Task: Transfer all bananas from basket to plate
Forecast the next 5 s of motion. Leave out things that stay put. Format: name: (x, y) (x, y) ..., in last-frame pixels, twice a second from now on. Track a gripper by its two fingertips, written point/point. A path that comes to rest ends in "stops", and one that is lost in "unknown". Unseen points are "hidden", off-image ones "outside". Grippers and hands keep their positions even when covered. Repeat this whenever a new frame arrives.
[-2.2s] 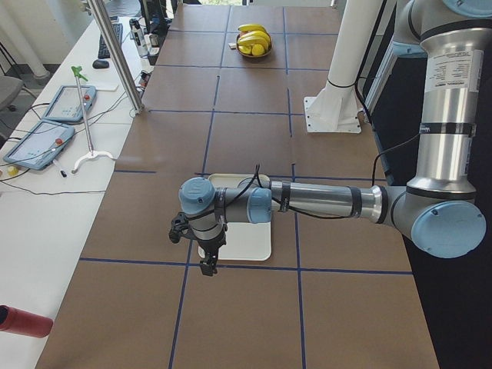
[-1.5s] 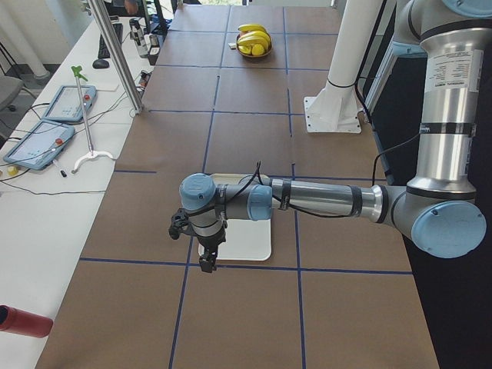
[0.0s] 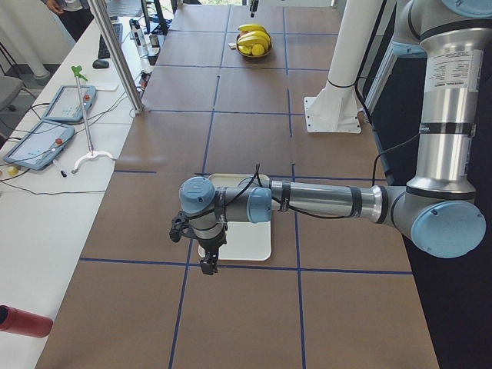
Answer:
bright yellow banana: (252, 28) (252, 28) (252, 28) (252, 28) (252, 27) (247, 21) (242, 15) (229, 19) (214, 24) (207, 34) (213, 50)
robot's left gripper: (215, 270)/(224, 244) (215, 271)/(224, 245) (215, 271)/(224, 245) (215, 271)/(224, 245) (215, 271)/(224, 245) (214, 268)/(223, 242) (194, 247)/(207, 224) (177, 225)/(190, 202) (179, 194)/(189, 173) (180, 153)/(187, 134) (185, 129)/(188, 109)
robot's right gripper: (253, 19)/(252, 13) (256, 28)/(254, 21) (257, 32)/(255, 25) (256, 32)/(255, 29) (255, 32)/(254, 29) (251, 25)/(250, 21) (244, 19)/(242, 15) (233, 18)/(231, 15) (216, 21)/(214, 18) (204, 36)/(203, 34) (203, 51)/(202, 49)

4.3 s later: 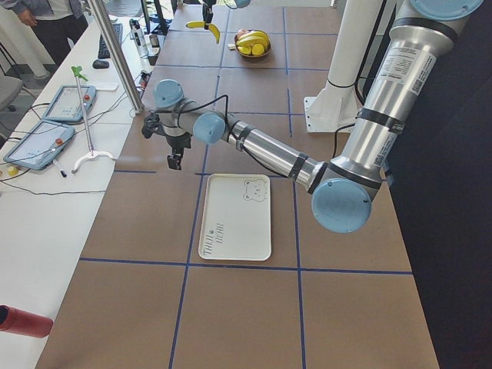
bright yellow banana: (205, 28) (211, 44) (216, 60) (219, 74) (218, 78) (216, 81) hidden hidden hidden hidden hidden
robot's left gripper: (179, 169)/(188, 149) (182, 136)/(187, 117) (190, 115)/(192, 95) (203, 95)/(203, 75) (207, 92)/(207, 72) (209, 92)/(209, 72) (209, 91)/(209, 75) (209, 88)/(209, 76) (209, 88)/(209, 77) (209, 86)/(209, 79) (209, 89)/(208, 82)
robot's right gripper: (207, 31)/(206, 28) (202, 44)/(201, 42) (208, 62)/(207, 62) (219, 78)/(217, 78) (220, 87)/(219, 85) (221, 91)/(220, 89) (222, 90)/(221, 88) (222, 90)/(221, 88) (223, 90)/(221, 88) (222, 90)/(221, 87) (219, 81)/(217, 77)

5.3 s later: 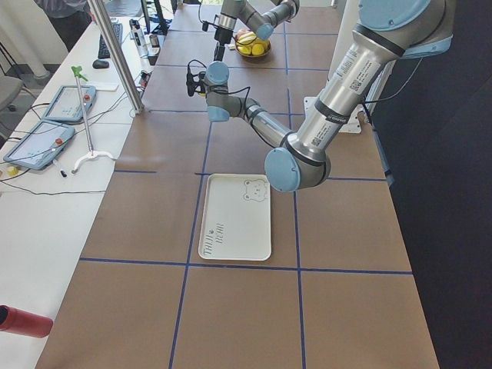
bright yellow banana: (216, 95) (216, 125) (218, 156) (225, 185) (232, 214) (234, 230) (233, 236) (232, 242) stops
robot's left gripper: (207, 99)/(207, 92) (195, 127)/(194, 120) (210, 166)/(207, 159) (223, 207)/(220, 201) (220, 225)/(217, 218) (219, 244)/(216, 237) (215, 250)/(211, 240) (202, 243)/(200, 220) (186, 220)/(187, 197) stops
robot's right gripper: (216, 71)/(215, 67) (213, 59)/(213, 54) (214, 47)/(213, 39) (216, 44)/(214, 36) (216, 44)/(215, 36) (217, 44)/(215, 36) (217, 45)/(215, 37) (221, 43)/(219, 34) (239, 33)/(235, 25) (246, 31)/(243, 23) (251, 35)/(249, 27)

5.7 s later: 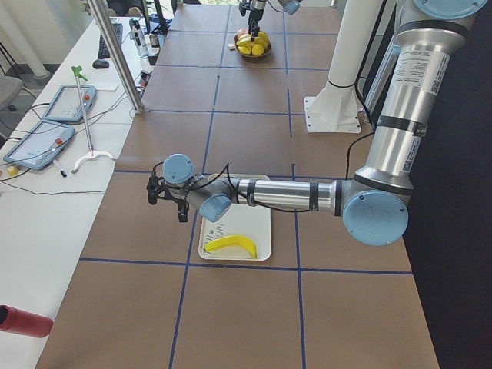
darker yellow banana: (253, 42) (253, 42) (253, 42) (252, 40) (249, 36) (244, 36) (229, 45) (220, 55) (218, 66) (218, 75) hidden
robot's left gripper: (185, 217)/(186, 194) (185, 217)/(186, 194) (185, 217)/(186, 194) (186, 217)/(187, 194) (186, 217)/(187, 194) (185, 209)/(187, 187) (183, 179)/(184, 157) (181, 152)/(181, 132) (182, 123)/(180, 102) (194, 101)/(191, 81) (202, 90)/(198, 70)
robot's right gripper: (253, 43)/(250, 36) (253, 45)/(251, 39) (254, 47)/(252, 41) (254, 47)/(252, 43) (252, 42)/(250, 39) (244, 39)/(242, 36) (228, 48)/(227, 45) (216, 60)/(215, 57) (212, 71)/(212, 70) (214, 80)/(214, 79) (217, 84)/(217, 84)

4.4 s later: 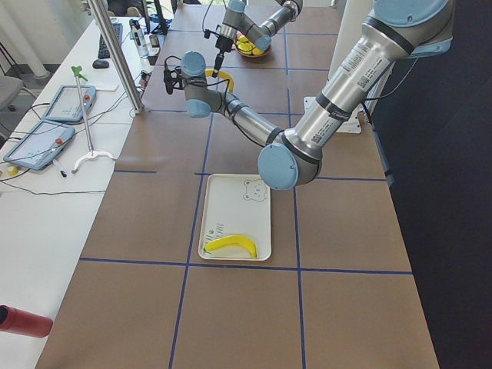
darker yellow banana: (218, 75) hidden hidden hidden hidden hidden (216, 80) (213, 92) (209, 103) (216, 134) (227, 175)
robot's left gripper: (193, 103)/(190, 83) (201, 90)/(198, 71) (208, 88)/(205, 72) (212, 88)/(209, 73) (212, 87)/(209, 74) (212, 84)/(210, 77) (211, 85)/(210, 78) (208, 90)/(207, 83) (200, 105)/(197, 99) (204, 129)/(201, 123) (218, 181)/(214, 176)
robot's right gripper: (214, 79)/(214, 78) (217, 84)/(217, 84) (217, 84)/(217, 84) (218, 84)/(217, 85) (219, 85)/(218, 85) (219, 85)/(218, 85) (218, 78)/(217, 80) (215, 61)/(216, 63) (212, 50)/(214, 48) (218, 40)/(218, 33) (224, 36)/(222, 27)

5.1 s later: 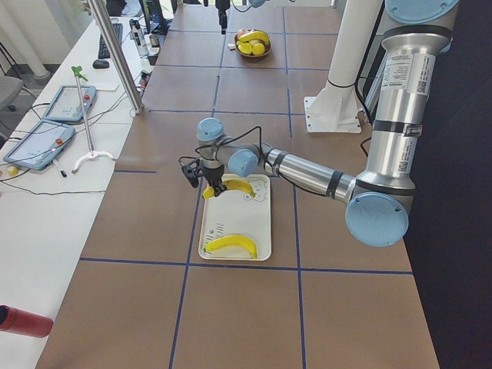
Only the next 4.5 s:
darker yellow banana: (230, 187) (228, 204) (227, 222) (227, 226) stops
robot's left gripper: (218, 195)/(213, 189) (217, 226)/(213, 220) (217, 231)/(210, 220) (206, 200)/(200, 179) (197, 175)/(193, 155) (196, 170)/(193, 150) stops
robot's right gripper: (224, 36)/(222, 27) (225, 36)/(222, 28) (225, 36)/(222, 28) (234, 31)/(232, 23) (250, 26)/(248, 17) (256, 31)/(254, 23) (259, 40)/(257, 31) (261, 44)/(259, 35) stops

